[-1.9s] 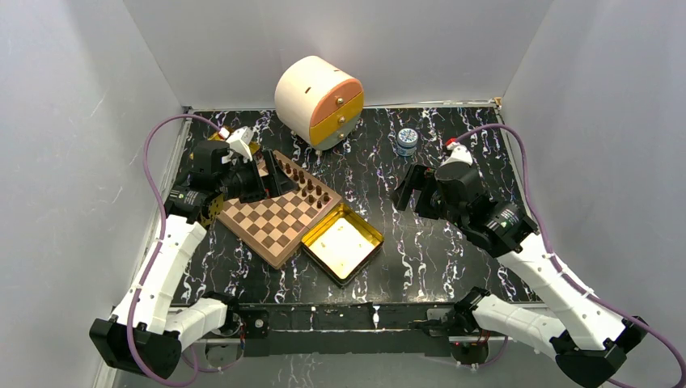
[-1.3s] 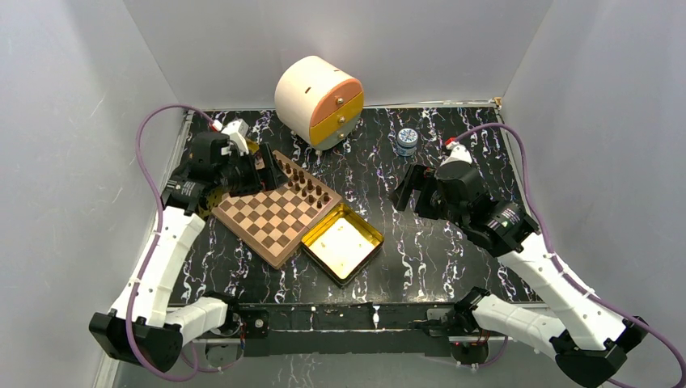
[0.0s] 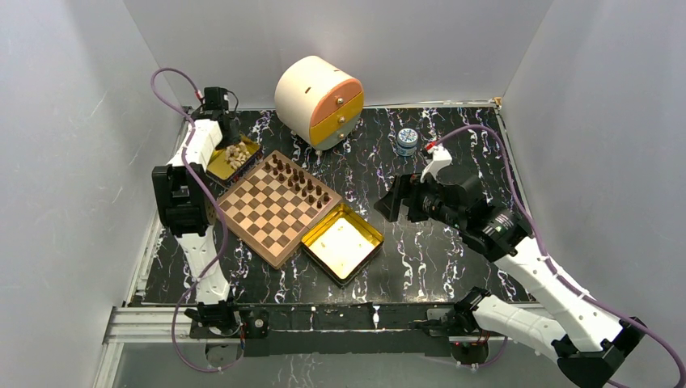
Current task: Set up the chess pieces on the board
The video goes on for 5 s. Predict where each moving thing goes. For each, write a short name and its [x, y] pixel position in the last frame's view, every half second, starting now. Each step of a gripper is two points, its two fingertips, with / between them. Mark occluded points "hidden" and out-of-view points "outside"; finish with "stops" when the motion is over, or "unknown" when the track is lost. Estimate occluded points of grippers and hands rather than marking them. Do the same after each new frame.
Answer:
robot's left gripper: [225, 147]/[232, 145] [225, 143]/[233, 140] [228, 144]/[234, 141] [231, 149]/[235, 148] [230, 146]/[233, 145] [226, 145]/[230, 144] [223, 153]/[227, 152] [236, 191]/[240, 189] [240, 210]/[244, 209] [241, 215]/[245, 213] [243, 219]/[247, 217]
robot's right gripper: [375, 204]/[402, 201] [372, 204]/[399, 200] [373, 203]/[400, 199] [374, 203]/[400, 198] [375, 202]/[401, 198] [376, 203]/[403, 199] [380, 207]/[407, 204] [384, 209]/[411, 207] stops

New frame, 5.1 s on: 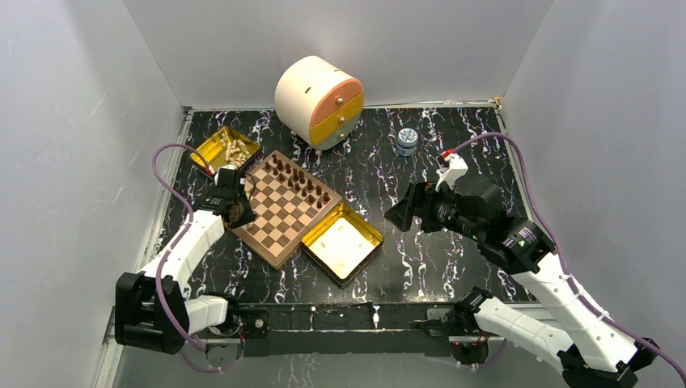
robot's left gripper: [244, 220]/[248, 218] [242, 221]/[247, 219] [241, 219]/[246, 217] [239, 218]/[244, 216] [237, 219]/[247, 215] [231, 197]/[249, 189] [224, 167]/[232, 164] [218, 151]/[224, 148] [217, 140]/[222, 138] stops
robot's right gripper: [386, 213]/[412, 211] [385, 213]/[412, 211] [387, 214]/[414, 211] [387, 214]/[414, 211] [388, 214]/[414, 212] [388, 214]/[414, 212] [385, 215]/[412, 212] [382, 211]/[408, 209] [375, 206]/[402, 203] [374, 203]/[401, 200] [373, 201]/[400, 197]

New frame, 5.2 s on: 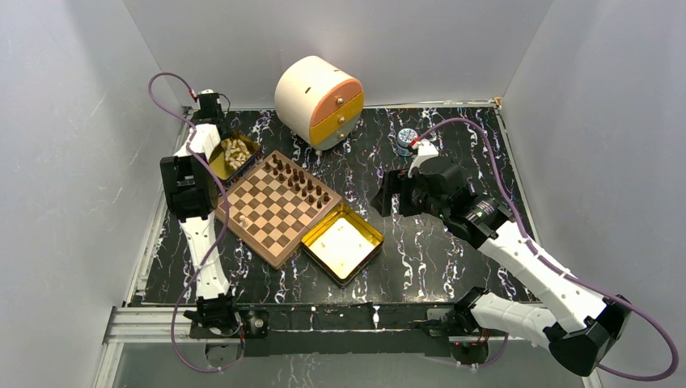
robot's left gripper: [218, 137]/[222, 136] [219, 140]/[223, 139] [220, 141]/[222, 140] [216, 127]/[218, 126] [208, 134]/[211, 133] [212, 172]/[215, 170] [222, 183]/[225, 182] [226, 194]/[228, 193] stops
robot's right gripper: [372, 201]/[399, 197] [372, 201]/[399, 197] [372, 199]/[399, 195] [375, 201]/[402, 197] [380, 207]/[406, 203] [387, 211]/[413, 208] [389, 213]/[414, 208] stops

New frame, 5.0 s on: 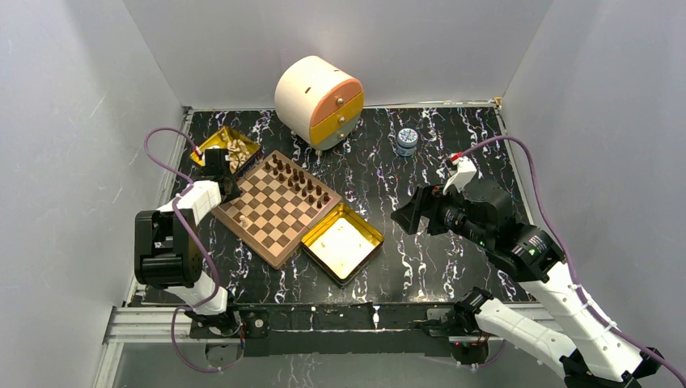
robot's left gripper: [228, 197]/[231, 195] [228, 196]/[232, 194] [221, 174]/[229, 171] [224, 149]/[230, 147] [221, 139]/[227, 136] [220, 133]/[225, 131] [221, 139]/[225, 136] stops
robot's right gripper: [392, 213]/[419, 210] [392, 213]/[419, 210] [392, 213]/[419, 210] [386, 211]/[413, 207] [376, 205]/[404, 202] [372, 202]/[400, 198] stops

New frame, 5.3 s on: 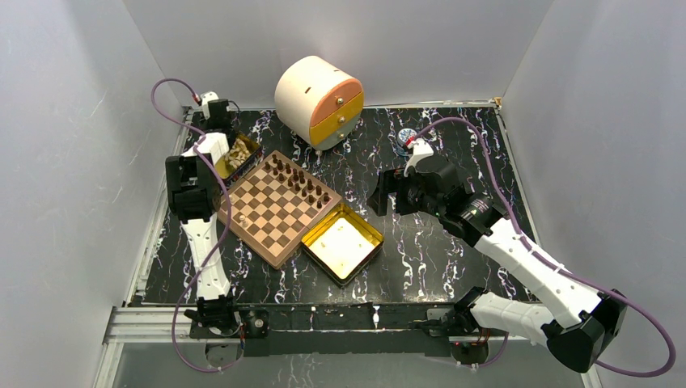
robot's left gripper: [216, 136]/[222, 134] [216, 132]/[221, 129] [216, 133]/[220, 130] [215, 135]/[219, 133] [215, 135]/[220, 132] [214, 129]/[217, 127] [214, 129]/[218, 127] [221, 135]/[225, 133] [227, 131]/[234, 128] [242, 145]/[248, 142] [244, 152]/[249, 150]

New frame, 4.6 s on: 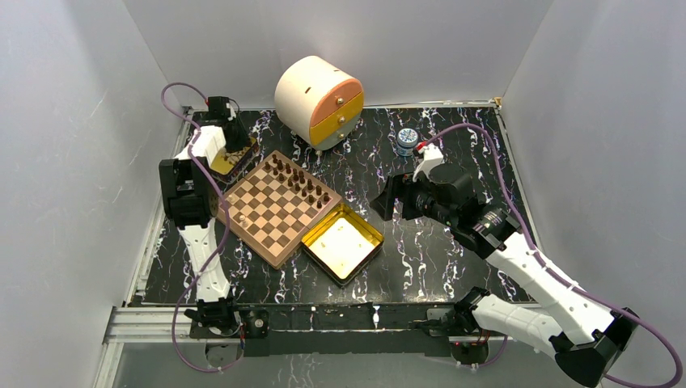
robot's left gripper: [243, 148]/[249, 145] [245, 152]/[250, 150] [248, 158]/[253, 155] [251, 155]/[256, 152] [253, 158]/[259, 155] [212, 133]/[219, 129] [216, 133]/[220, 130] [216, 132]/[220, 129] [219, 136]/[223, 133] stops

